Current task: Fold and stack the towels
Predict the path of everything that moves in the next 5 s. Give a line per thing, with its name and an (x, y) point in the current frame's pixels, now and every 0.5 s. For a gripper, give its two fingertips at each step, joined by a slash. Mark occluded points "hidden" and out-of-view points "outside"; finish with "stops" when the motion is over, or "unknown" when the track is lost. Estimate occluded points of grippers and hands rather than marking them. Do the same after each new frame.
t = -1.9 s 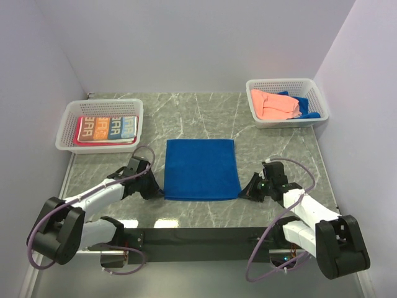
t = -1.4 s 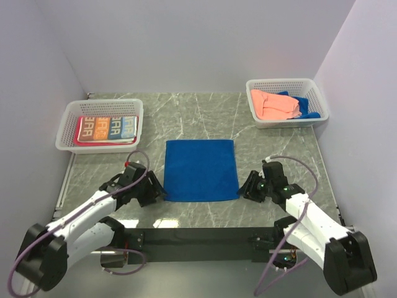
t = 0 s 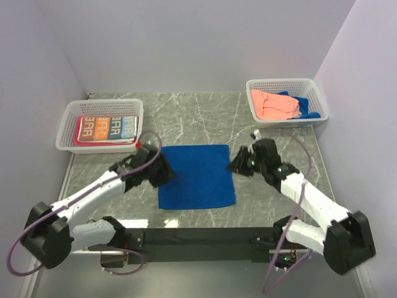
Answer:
robot's left gripper: (168, 182)/(177, 177) (172, 144)/(173, 143) (169, 148)/(169, 147) (161, 146)/(171, 140) (147, 139)/(166, 135) (144, 139)/(163, 137) (144, 139)/(164, 137) (144, 139)/(164, 138) (154, 133)/(166, 135) (163, 141)/(172, 144) (165, 143)/(171, 145)
robot's right gripper: (226, 168)/(229, 169) (216, 139)/(218, 140) (224, 144)/(226, 145) (229, 142)/(231, 142) (227, 135)/(232, 134) (219, 145)/(224, 142) (222, 147)/(226, 145) (223, 148)/(225, 146) (227, 147)/(227, 147) stops

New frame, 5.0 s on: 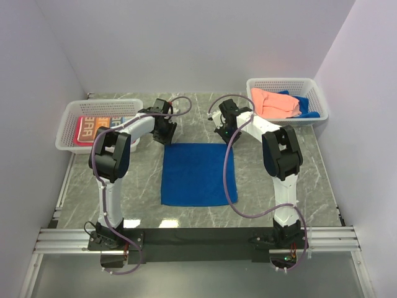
blue towel: (198, 175) (199, 173) (199, 170) (199, 168) (200, 167) (201, 166) (201, 172) (201, 174) stops
robot's left gripper: (165, 144)/(171, 145) (165, 144)/(169, 145) (167, 145)/(167, 145) (166, 137)/(166, 137) (165, 131)/(165, 131) (166, 141)/(166, 141) (166, 155)/(166, 155) (164, 164)/(164, 164) (164, 168)/(164, 168) (164, 172)/(164, 172) (158, 176)/(167, 176)
robot's right gripper: (229, 146)/(229, 146) (230, 146)/(230, 146) (230, 146)/(230, 146) (230, 136)/(230, 136) (234, 133)/(234, 133) (237, 140)/(237, 140) (238, 153)/(238, 153) (239, 164)/(239, 164) (238, 172)/(238, 172) (238, 177)/(238, 177) (236, 177)/(239, 176)

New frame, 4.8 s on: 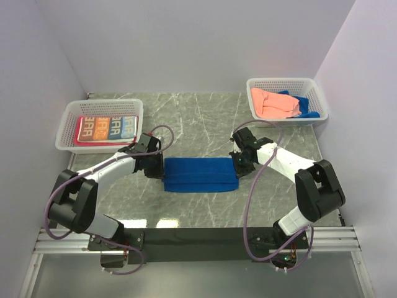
robot's left gripper: (163, 177)/(165, 177) (159, 167)/(173, 166) (173, 182)/(180, 181) (164, 193)/(172, 191) (162, 187)/(169, 184) (164, 192)/(167, 190) (149, 185)/(167, 175) (119, 169)/(136, 157) (118, 168)/(135, 156) (124, 167)/(141, 156) (146, 175)/(159, 164)
robot's right gripper: (237, 177)/(237, 177) (229, 165)/(234, 164) (224, 184)/(229, 184) (231, 186)/(234, 187) (235, 179)/(237, 180) (245, 186)/(245, 186) (221, 171)/(232, 170) (167, 193)/(177, 182) (166, 198)/(171, 189) (172, 190)/(172, 190) (173, 185)/(173, 185)

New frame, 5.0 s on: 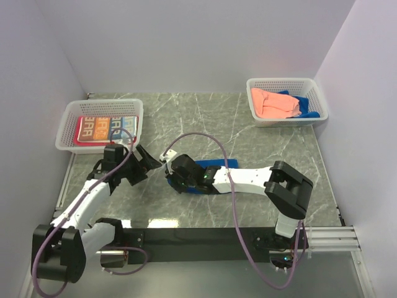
blue towel: (203, 177) (202, 178) (201, 178) (196, 175) (174, 154) (153, 133) (137, 121) (125, 118) (121, 118) (114, 124) (108, 128)
robot's left gripper: (147, 176)/(161, 164) (163, 185)/(174, 172) (169, 182)/(175, 172) (170, 179)/(170, 179) (166, 143)/(166, 143) (136, 110)/(136, 110) (106, 106)/(106, 106) (93, 102)/(93, 102) (90, 106)/(90, 106) (86, 107)/(86, 107) (85, 115)/(86, 115)
robot's right gripper: (172, 185)/(172, 185) (170, 186)/(170, 186) (170, 187)/(170, 187) (169, 191)/(176, 185) (187, 188)/(204, 176) (198, 187)/(215, 176) (192, 182)/(209, 170) (187, 182)/(204, 169) stops

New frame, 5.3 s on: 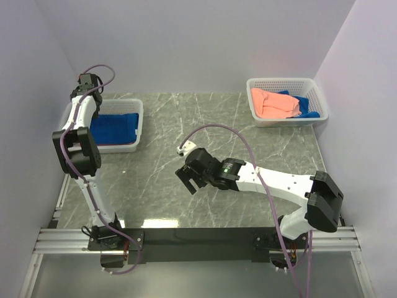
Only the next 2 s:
robot's left gripper: (76, 120)/(87, 120) (66, 118)/(87, 114) (65, 122)/(92, 111) (69, 168)/(91, 154) (70, 177)/(88, 162)
robot's right gripper: (188, 184)/(203, 170) (202, 165)/(221, 155) (259, 143)/(282, 149) (278, 154)/(299, 162) (285, 155)/(305, 162)

